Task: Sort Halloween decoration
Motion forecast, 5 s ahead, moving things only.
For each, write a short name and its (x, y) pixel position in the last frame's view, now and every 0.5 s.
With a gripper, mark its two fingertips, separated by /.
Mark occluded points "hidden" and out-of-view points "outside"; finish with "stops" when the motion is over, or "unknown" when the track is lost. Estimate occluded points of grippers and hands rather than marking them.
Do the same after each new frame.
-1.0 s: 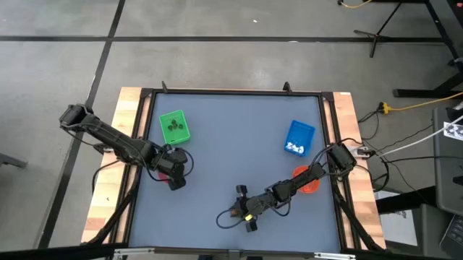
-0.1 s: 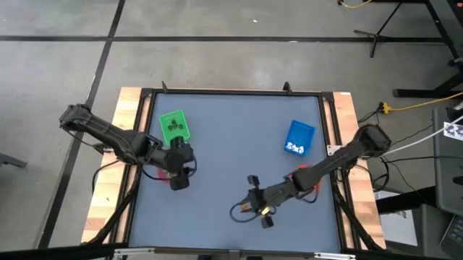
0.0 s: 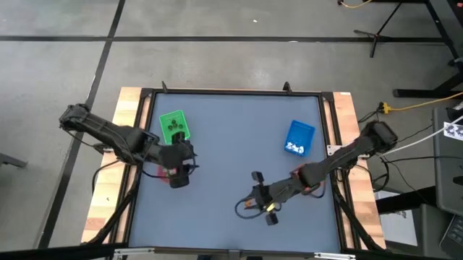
small orange pumpkin decoration: (248, 204) (269, 188) (281, 181) hidden hidden hidden hidden (299, 187) hidden (299, 187) (299, 187)
robot's left gripper: (197, 158)/(198, 167) (178, 132)/(179, 142) (181, 138)/(181, 148) (181, 134)/(182, 143) (179, 135)/(180, 143) (182, 139)/(183, 147) stops
robot's right gripper: (243, 209)/(242, 203) (265, 193)/(263, 187) (277, 184)/(276, 178) (289, 179)/(289, 174) (298, 184)/(299, 179) (301, 183)/(302, 179) (301, 185)/(303, 177) (304, 180)/(305, 170) (287, 167)/(288, 157) (278, 147)/(278, 141) (288, 131)/(288, 130)

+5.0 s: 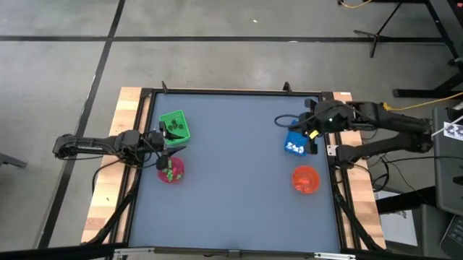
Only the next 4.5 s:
robot's right gripper: (288, 131)/(288, 130) (292, 135)/(292, 135) stops

